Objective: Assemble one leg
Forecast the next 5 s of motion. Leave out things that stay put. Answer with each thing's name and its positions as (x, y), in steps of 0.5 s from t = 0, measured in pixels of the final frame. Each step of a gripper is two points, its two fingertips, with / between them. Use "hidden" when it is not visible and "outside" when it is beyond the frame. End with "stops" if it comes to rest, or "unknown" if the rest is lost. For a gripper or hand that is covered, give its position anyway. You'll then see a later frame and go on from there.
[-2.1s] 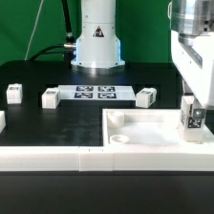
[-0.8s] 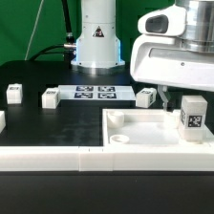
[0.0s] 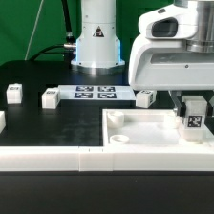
gripper: (182, 115)/(208, 115) (184, 114)/(204, 116) (184, 113)/(201, 118) (186, 111)/(195, 119) (188, 110)/(190, 119) (186, 106)/(195, 125) (180, 108)/(212, 123) (177, 111)/outside (179, 114)/outside (185, 114)/(205, 117) (186, 113)/(203, 118)

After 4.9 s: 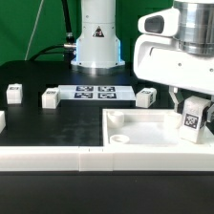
gripper: (185, 113)/(204, 118) (188, 112)/(200, 119) (190, 111)/(194, 120) (191, 110)/(193, 121) (185, 107)/(202, 125) (176, 109)/(210, 123) (175, 112)/outside (174, 115)/outside (185, 115)/(204, 117) (183, 114)/(201, 119) (185, 113)/(196, 121)

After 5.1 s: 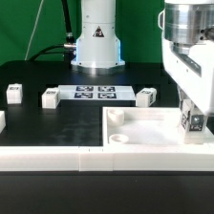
white square tabletop: (154, 130) (154, 129) (153, 131) (153, 131) (153, 131) (153, 131) (153, 131) (153, 130) (153, 128) (155, 125) (154, 128)
gripper: (187, 113)/(195, 121) (190, 112)/(190, 120) (188, 108)/(193, 126) (178, 109)/(206, 125) (172, 113)/(212, 121) (175, 116)/(211, 119) (182, 117)/(202, 119) (182, 115)/(199, 120) (186, 114)/(195, 121) (191, 112)/(190, 120) (192, 112)/(191, 120)

